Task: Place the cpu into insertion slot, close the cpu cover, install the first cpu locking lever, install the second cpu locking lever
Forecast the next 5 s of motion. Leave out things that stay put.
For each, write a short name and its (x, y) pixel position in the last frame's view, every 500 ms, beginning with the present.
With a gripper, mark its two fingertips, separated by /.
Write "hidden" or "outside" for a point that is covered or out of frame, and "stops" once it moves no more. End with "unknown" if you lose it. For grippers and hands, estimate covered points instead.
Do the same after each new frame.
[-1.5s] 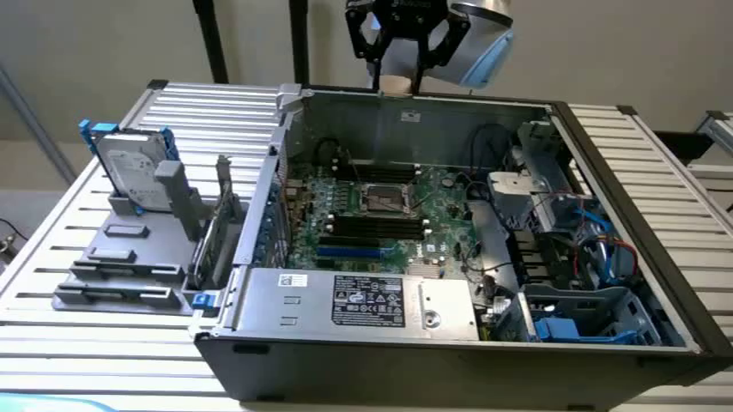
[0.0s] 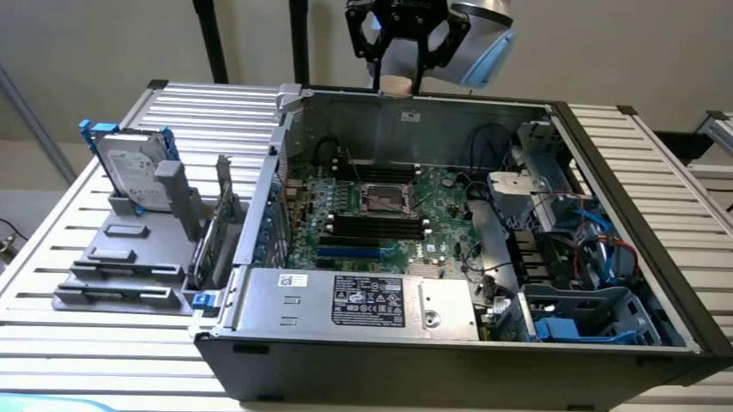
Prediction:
silver square cpu: (395, 85) (396, 86) (396, 87) (397, 89) (398, 90) (399, 92) (400, 93) (401, 95) (401, 97) stops
gripper: (412, 92)/(378, 88) (412, 93)/(379, 88) (413, 95)/(381, 88) (414, 97)/(382, 88) (415, 98)/(384, 89) (415, 100)/(385, 89) (415, 102)/(387, 90) (416, 103)/(389, 90) (416, 105)/(391, 91) stops

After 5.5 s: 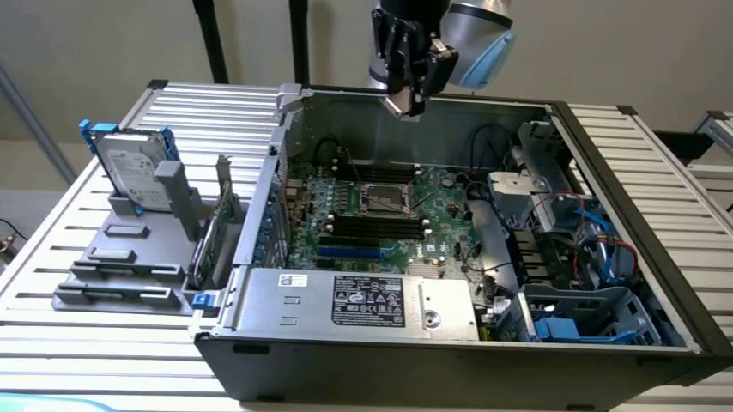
silver square cpu: (403, 104) (403, 108) (404, 112) (405, 116) (405, 121) (405, 126) (404, 130) (401, 134) (399, 138) (399, 143) (397, 147)
gripper: (414, 114)/(396, 98) (413, 118)/(397, 101) (411, 123)/(399, 105) (410, 128)/(400, 110) (408, 133)/(401, 115) (406, 138)/(403, 119) (403, 141)/(402, 123) (399, 144)/(398, 126) (398, 150)/(397, 131) (397, 155)/(396, 136) (396, 160)/(395, 141)

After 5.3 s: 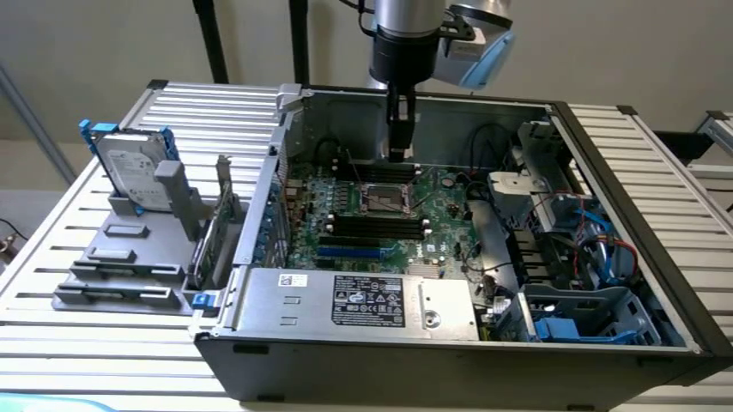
silver square cpu: (396, 150) (395, 156) (393, 162) (392, 168) (390, 172) (390, 177) (389, 180) (389, 184) (389, 187) stops
gripper: (395, 163)/(394, 144) (394, 169)/(393, 150) (392, 175)/(391, 155) (391, 181)/(390, 161) (389, 185)/(388, 166) (388, 187)/(387, 168) (387, 190)/(386, 171) (387, 194)/(386, 175) (388, 198)/(387, 179) (388, 202)/(387, 183) (387, 205)/(386, 186)

